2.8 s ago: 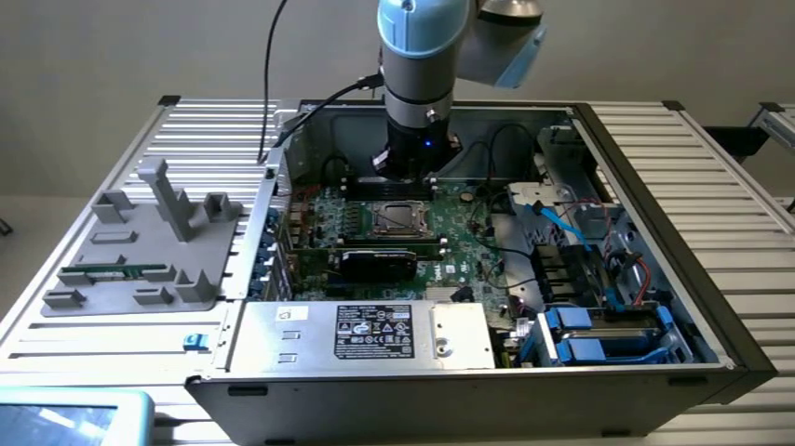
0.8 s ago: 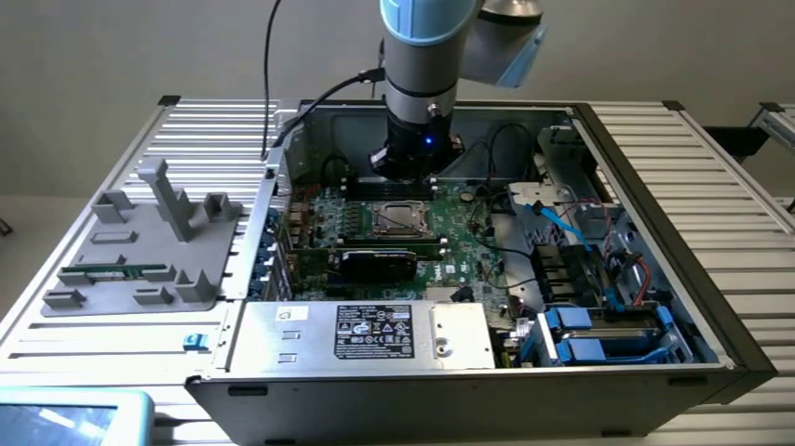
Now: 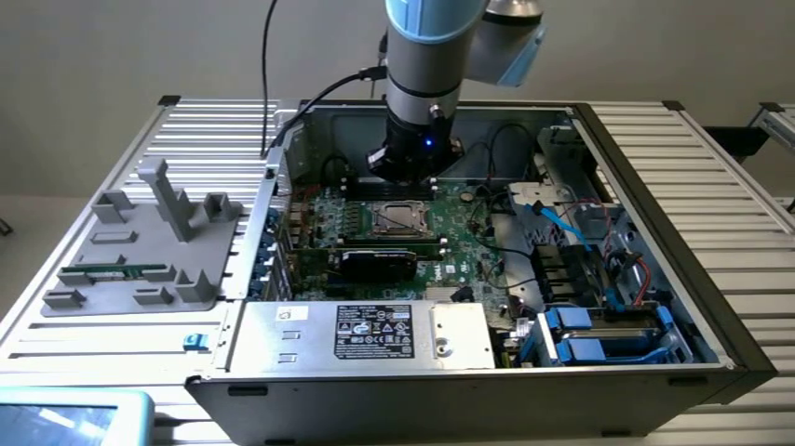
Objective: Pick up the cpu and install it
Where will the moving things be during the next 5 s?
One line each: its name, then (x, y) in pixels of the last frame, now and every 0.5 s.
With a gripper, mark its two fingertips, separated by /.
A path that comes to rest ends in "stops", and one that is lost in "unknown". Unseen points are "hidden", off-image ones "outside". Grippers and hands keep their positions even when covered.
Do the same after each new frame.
robot gripper: (410, 192)/(415, 192) (409, 193)/(414, 193) (408, 194)/(413, 194) (407, 195)/(412, 195) (407, 195)/(412, 195) (408, 196)/(413, 196) (409, 198)/(414, 198) (408, 203)/(413, 203) (406, 209)/(411, 209) (403, 217)/(409, 217) (402, 221)/(409, 221)

